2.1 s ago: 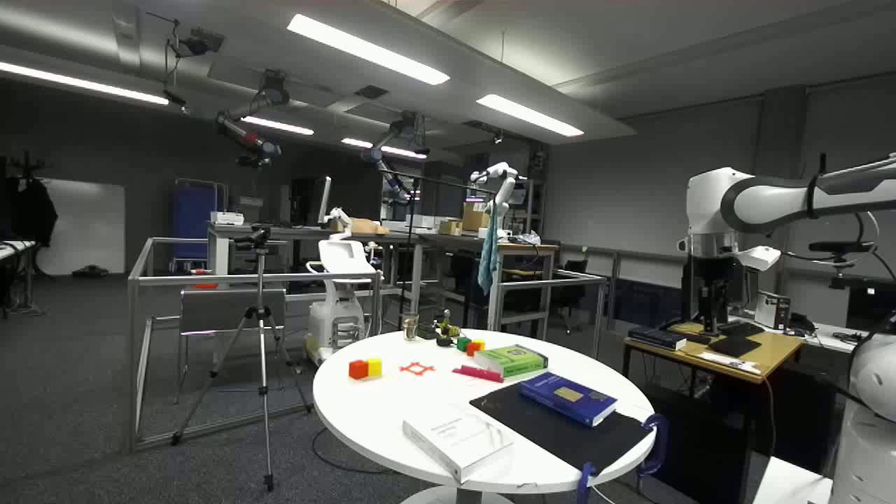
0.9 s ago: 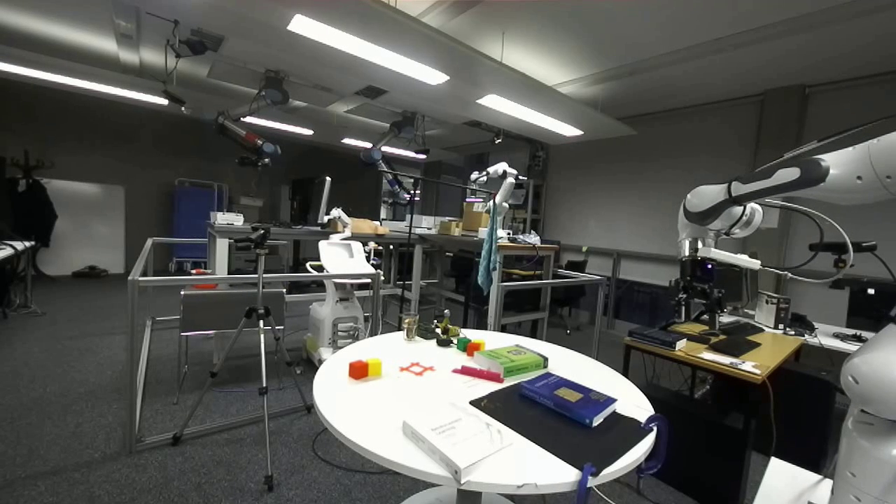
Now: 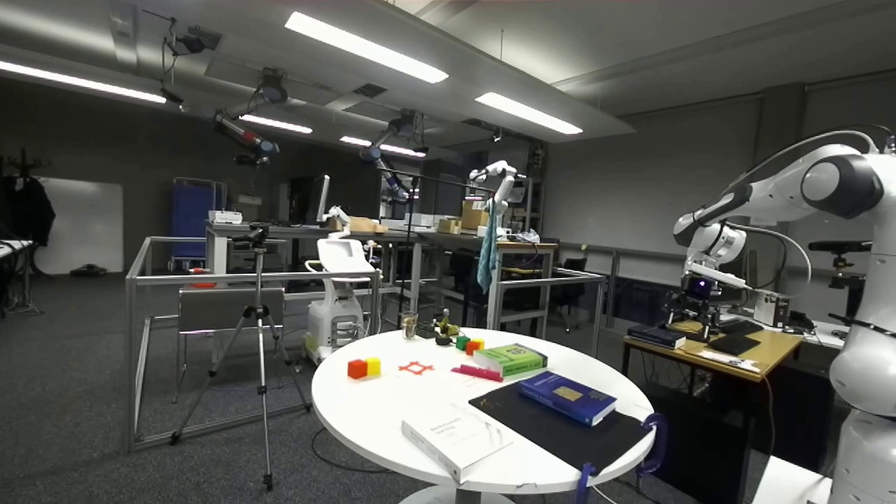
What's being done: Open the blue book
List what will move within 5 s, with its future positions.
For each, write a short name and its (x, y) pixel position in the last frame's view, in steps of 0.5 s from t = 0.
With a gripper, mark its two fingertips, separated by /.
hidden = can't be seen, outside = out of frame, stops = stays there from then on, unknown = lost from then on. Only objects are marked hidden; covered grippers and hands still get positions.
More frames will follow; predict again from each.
gripper: (703, 340)/(670, 328) (702, 340)/(670, 327) (701, 341)/(668, 329) (687, 342)/(656, 332) (668, 342)/(637, 334) (656, 345)/(627, 337) (646, 351)/(618, 341) (633, 355)/(606, 345) (624, 359)/(598, 350) (617, 370)/(591, 361) (611, 375)/(587, 365)

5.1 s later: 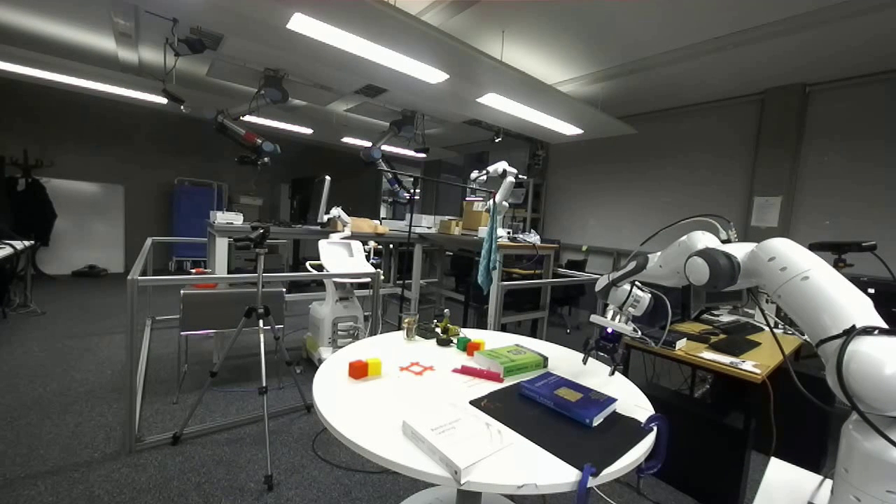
gripper: (610, 376)/(586, 366) (604, 376)/(580, 365) (599, 379)/(576, 367) (596, 382)/(574, 370) (596, 382)/(574, 370) (596, 382)/(574, 370) (596, 382)/(574, 370) (594, 390)/(572, 378) stops

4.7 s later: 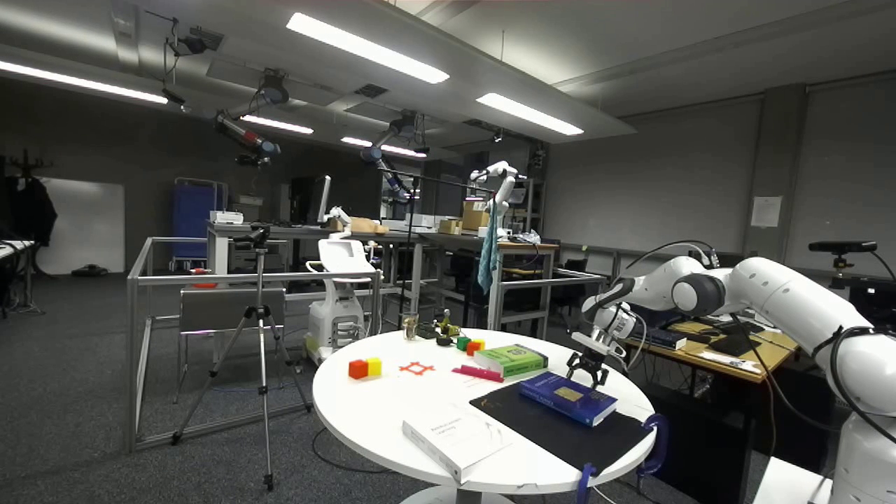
gripper: (590, 393)/(570, 381) (588, 391)/(566, 378) (583, 390)/(562, 377) (581, 390)/(559, 377) (580, 391)/(558, 377) (579, 390)/(557, 377) (582, 390)/(560, 377) (583, 390)/(561, 375) (582, 384)/(560, 370) (578, 369)/(557, 354) (577, 369)/(555, 355)

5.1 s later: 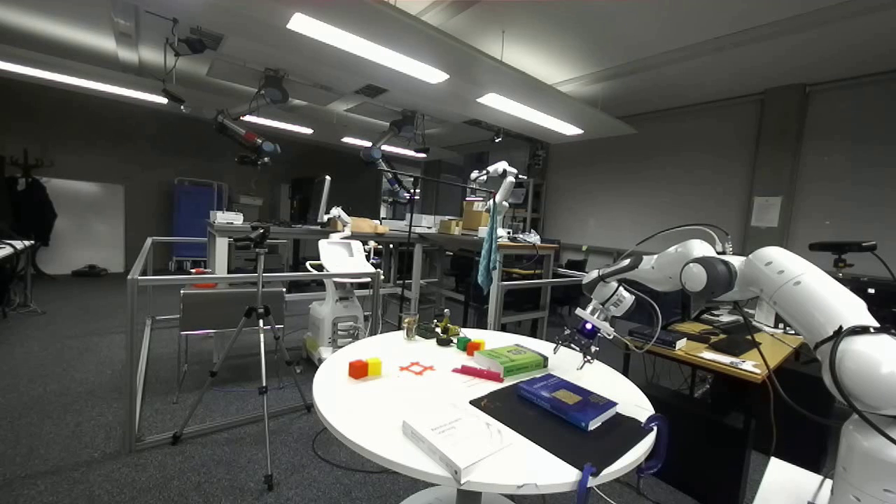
gripper: (578, 370)/(556, 356) (583, 381)/(561, 366) (582, 386)/(561, 371) (578, 388)/(557, 373) (576, 388)/(555, 373) (573, 386)/(552, 370) (571, 385)/(551, 369) (569, 382)/(549, 366) (564, 378)/(545, 362) (558, 370)/(539, 353) (552, 364)/(534, 347)

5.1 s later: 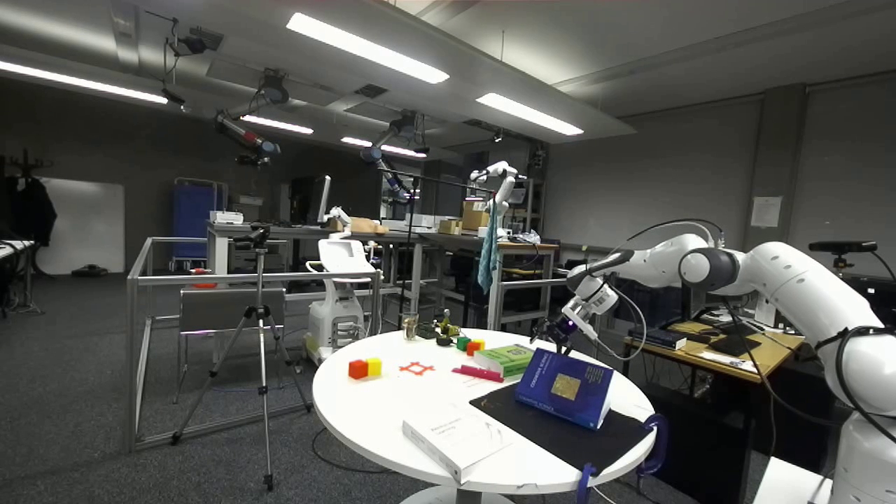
blue book: (563, 392) (563, 389) (563, 388) (562, 388) (559, 395) (555, 404) (552, 413) stops
gripper: (550, 363)/(532, 346) (545, 357)/(527, 340) (542, 349)/(523, 332) (540, 349)/(520, 333) (533, 354)/(513, 339) (528, 360)/(506, 348) (526, 367)/(503, 359) (535, 363)/(512, 361) (550, 352)/(527, 355) (568, 338)/(547, 343) (579, 327)/(560, 334)

